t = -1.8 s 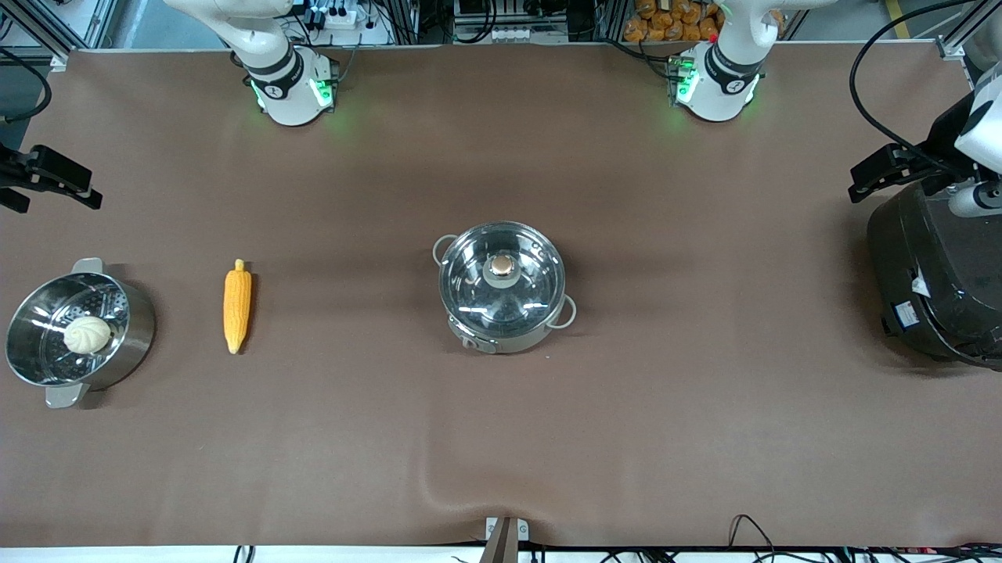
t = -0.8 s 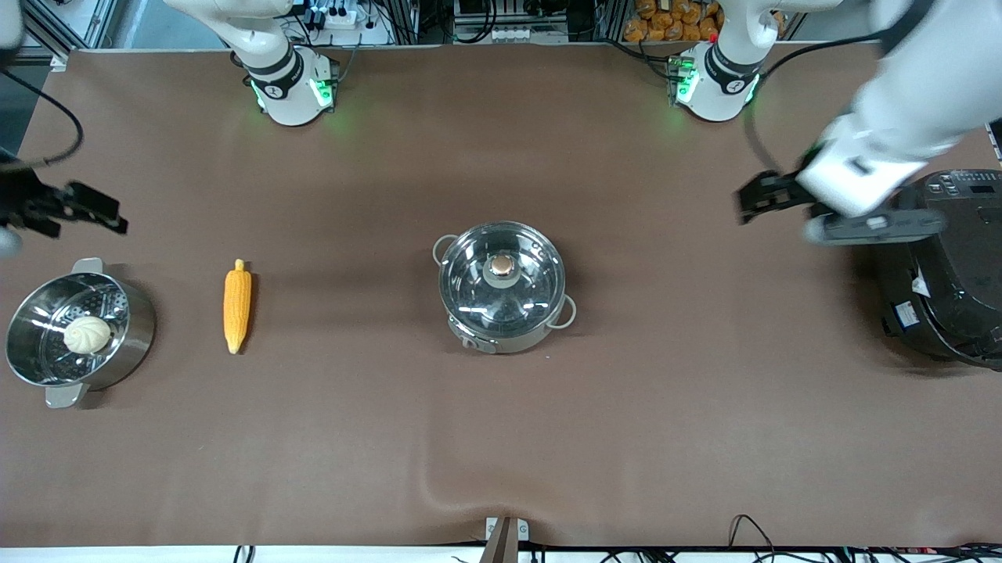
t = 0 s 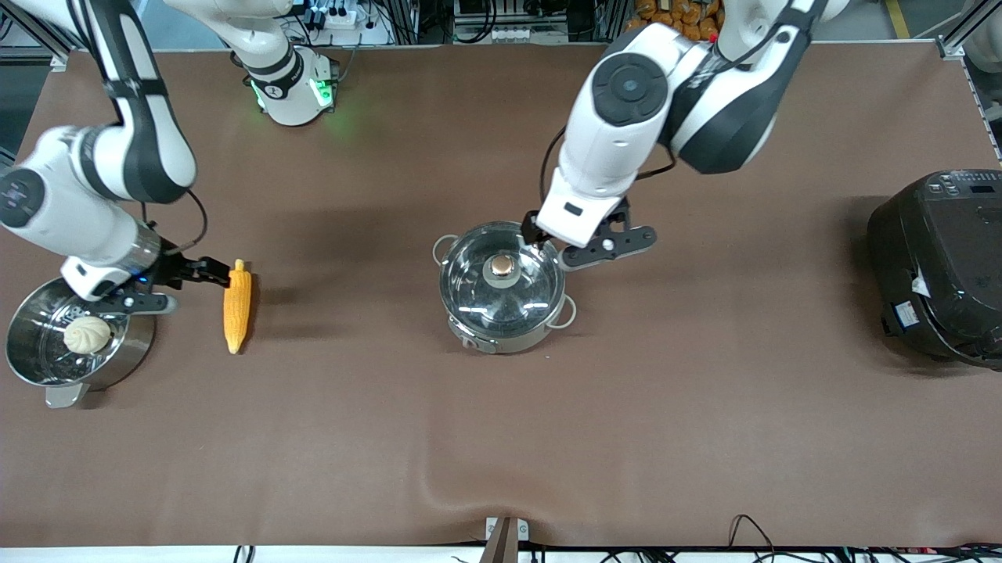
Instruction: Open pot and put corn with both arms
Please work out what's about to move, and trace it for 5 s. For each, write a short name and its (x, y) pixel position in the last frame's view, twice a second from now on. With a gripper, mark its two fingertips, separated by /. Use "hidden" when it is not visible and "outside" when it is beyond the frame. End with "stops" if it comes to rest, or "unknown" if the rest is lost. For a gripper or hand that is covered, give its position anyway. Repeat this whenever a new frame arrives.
yellow corn cob: (236, 306) (236, 306) (234, 307) (232, 308) (226, 308) (211, 304) (192, 297) (198, 295) (193, 292) (233, 287) (356, 281)
glass pot lid with knob: (501, 277) (501, 277) (501, 277) (501, 277) (501, 277) (501, 277) (501, 277) (501, 277) (505, 277) (600, 271) (696, 280)
robot's left gripper: (541, 244)/(593, 231) (521, 259)/(571, 243) (505, 248)/(555, 232) (485, 232)/(535, 218) (476, 263)/(522, 251) (475, 263)/(520, 253) (485, 268)/(519, 260) (487, 273)/(515, 266) (489, 272)/(513, 266) (576, 258)/(604, 248) (718, 278)/(747, 270)
robot's right gripper: (180, 285)/(225, 283) (210, 302)/(251, 296) (219, 305)/(258, 298) (217, 309)/(250, 301) (223, 306)/(240, 302) (201, 302)/(217, 298) (184, 292)/(201, 287) (196, 291)/(213, 286) (192, 292)/(210, 287) (218, 285)/(238, 282) (355, 278)/(374, 278)

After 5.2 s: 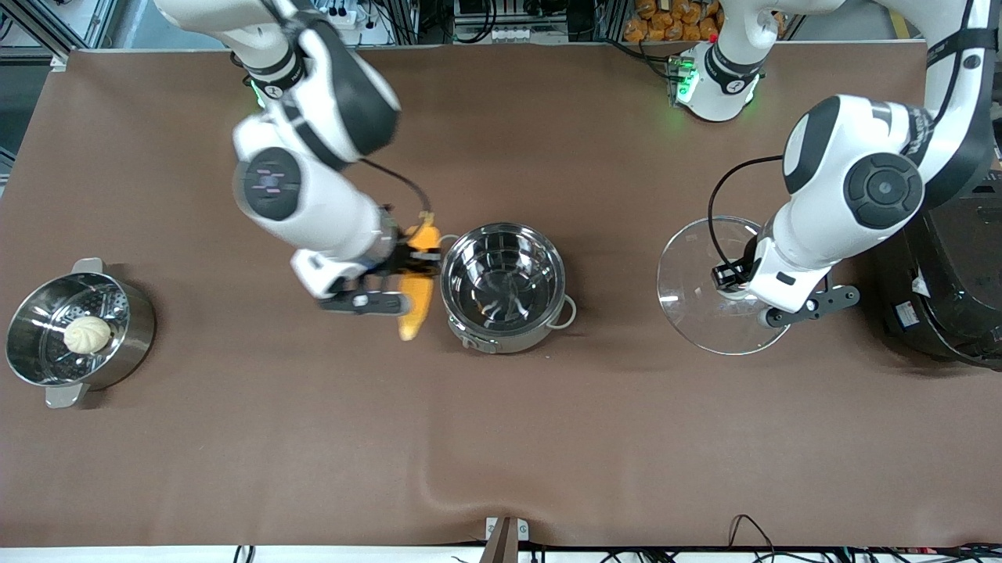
yellow corn cob: (418, 278) (484, 273) (501, 272) (501, 278) stops
glass pot lid with knob: (728, 286) (759, 291) (770, 290) (776, 282) (775, 275) (752, 278) (730, 293) stops
robot's left gripper: (722, 284)/(749, 276) (757, 289)/(781, 282) (770, 286)/(793, 281) (777, 278)/(799, 273) (777, 270)/(799, 265) (749, 274)/(771, 271) (728, 287)/(750, 285) (731, 307)/(775, 304) (797, 282)/(857, 278) (822, 239)/(886, 234) (839, 222)/(906, 218)
robot's right gripper: (411, 273)/(429, 273) (482, 266)/(499, 269) (498, 263)/(515, 266) (475, 266)/(515, 274) (399, 289)/(447, 295) (257, 316)/(308, 317) (152, 255)/(212, 259) (84, 237)/(146, 240) (47, 214)/(112, 219) (27, 203)/(93, 210) (31, 208)/(96, 214)

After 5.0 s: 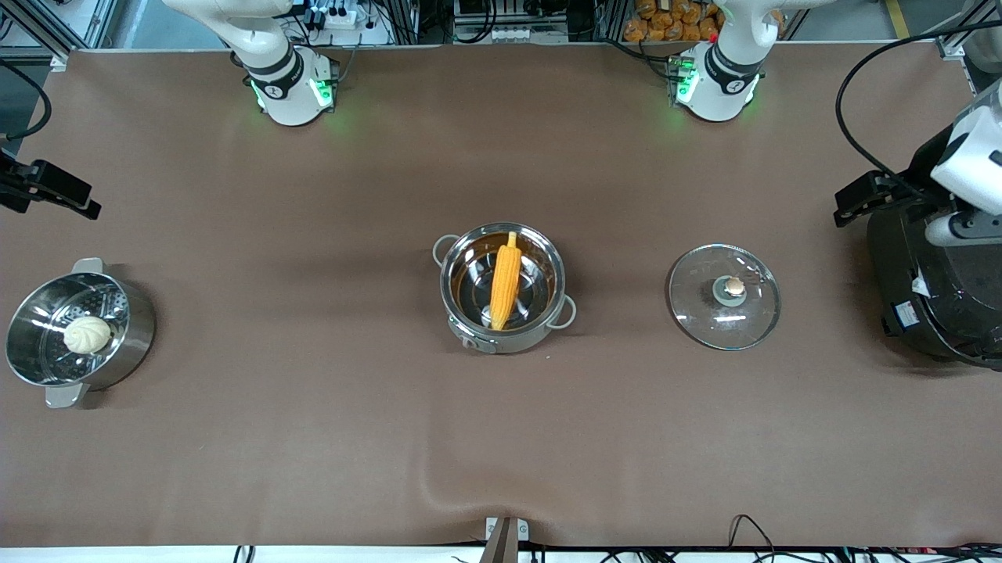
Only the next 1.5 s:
robot's left gripper: (838, 223)/(904, 219) (843, 210)/(911, 204) (848, 205)/(915, 198) (854, 203)/(920, 194)

